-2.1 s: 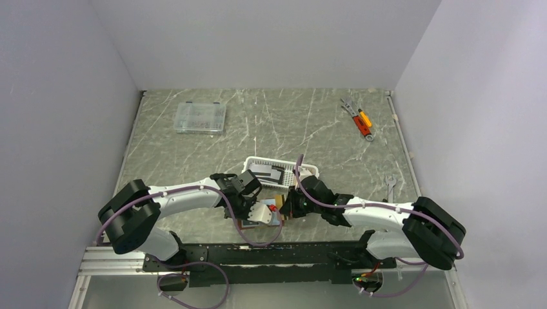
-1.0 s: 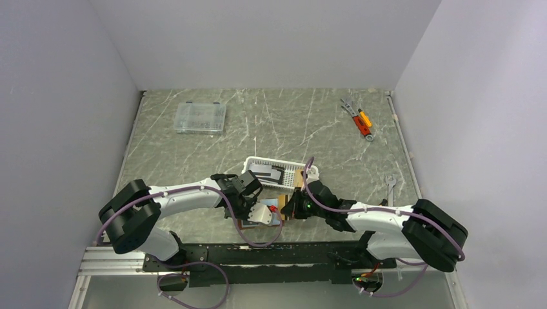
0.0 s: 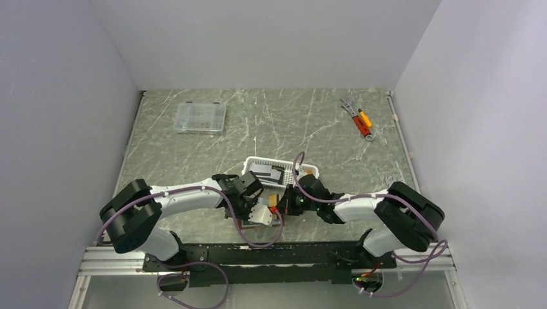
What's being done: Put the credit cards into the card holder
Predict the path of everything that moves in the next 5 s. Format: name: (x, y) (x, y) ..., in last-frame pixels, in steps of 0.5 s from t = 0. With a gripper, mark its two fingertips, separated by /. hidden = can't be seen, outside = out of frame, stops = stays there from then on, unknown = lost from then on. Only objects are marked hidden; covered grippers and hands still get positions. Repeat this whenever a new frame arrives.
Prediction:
gold card with black stripe: (274, 206) (275, 207) (264, 204) (266, 212) (269, 211) (268, 210) (266, 210) (266, 210) (269, 213) (273, 217) (272, 217)
robot's right gripper: (273, 211)/(273, 211) (271, 214)/(271, 214) (264, 210)/(264, 210) (263, 214)/(263, 214) (267, 216)/(267, 216) (267, 212)/(270, 212) (269, 211)/(270, 211) (270, 212)/(271, 212) (271, 213)/(271, 213) stops

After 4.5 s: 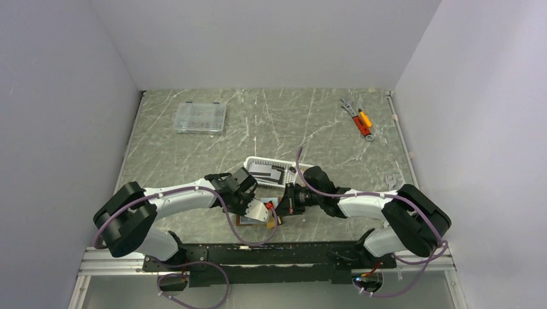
gold card with black stripe: (273, 217) (271, 217) (270, 217) (270, 215) (269, 213) (269, 213) (270, 215) (270, 214) (266, 210) (264, 210) (262, 211)
robot's right gripper: (273, 214)/(273, 214) (273, 216)/(273, 216) (271, 214)/(271, 214) (271, 215)/(271, 215) (269, 213)/(269, 213) (271, 214)/(271, 214) (272, 215)/(272, 215) (270, 214)/(270, 214) (267, 209)/(267, 209) (266, 209)/(266, 209) (262, 213)/(262, 213)

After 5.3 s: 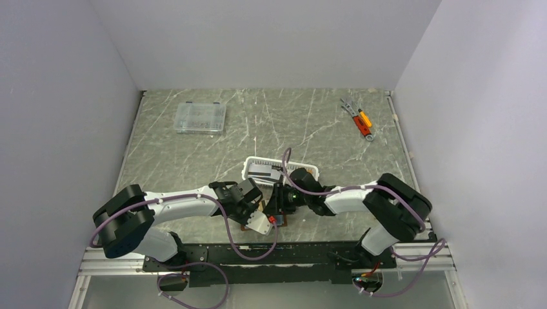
robot's left gripper: (241, 212)/(241, 213) (241, 212)/(241, 213) (242, 212)/(241, 212) (242, 212)/(242, 212) (242, 212)/(242, 212) (243, 204)/(242, 207) (236, 150)/(237, 154) (250, 164)/(250, 167) (250, 169)/(250, 172) (244, 169)/(244, 171) (242, 169)/(243, 171)
robot's right gripper: (263, 212)/(268, 213) (266, 213)/(270, 213) (257, 214)/(261, 213) (262, 215)/(263, 214) (262, 218)/(262, 217) (272, 210)/(277, 209) (271, 157)/(280, 157) (272, 164)/(279, 166) (269, 171)/(275, 174) stops

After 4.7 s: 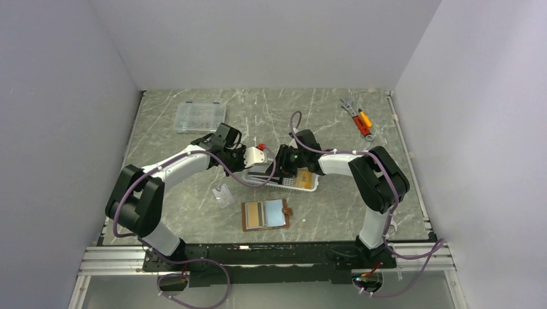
robot's right gripper: (267, 172)/(271, 174) (265, 170)/(269, 172) (268, 170)/(273, 173) (267, 170)/(272, 174) (264, 168)/(269, 171) (267, 168)/(273, 173) (277, 173)/(284, 178) (273, 176)/(279, 180) (275, 180)/(277, 182) (280, 176)/(281, 177) (283, 177)/(284, 178)

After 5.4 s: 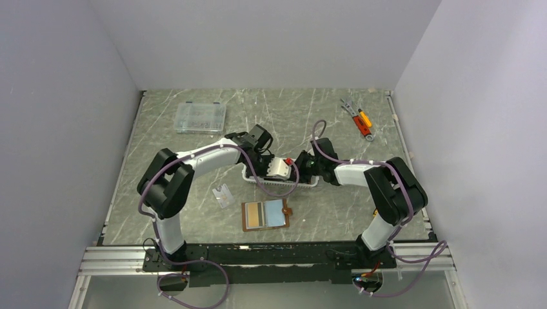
robot's left gripper: (263, 176)/(263, 176) (262, 175)/(261, 176) (268, 174)/(267, 175) (269, 176)/(269, 176) (268, 168)/(266, 174) (265, 167)/(264, 172) (266, 166)/(265, 171) (268, 162)/(268, 162) (269, 160)/(269, 160) (264, 164)/(264, 167) (269, 163)/(268, 166)

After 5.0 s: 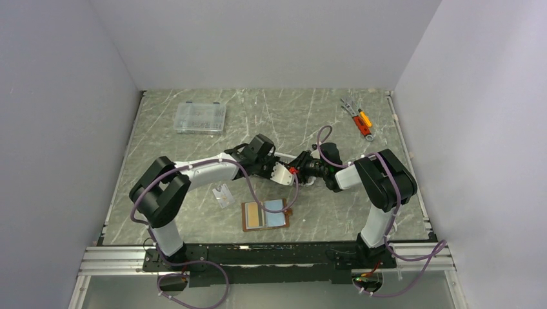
robot's left gripper: (270, 164)/(269, 166) (267, 165)/(267, 167) (262, 159)/(262, 161) (260, 157)/(259, 159) (256, 144)/(253, 165) (253, 140)/(252, 162) (245, 128)/(251, 151) (241, 138)/(254, 153) (240, 148)/(251, 157) (245, 152)/(246, 153) (248, 145)/(248, 145)

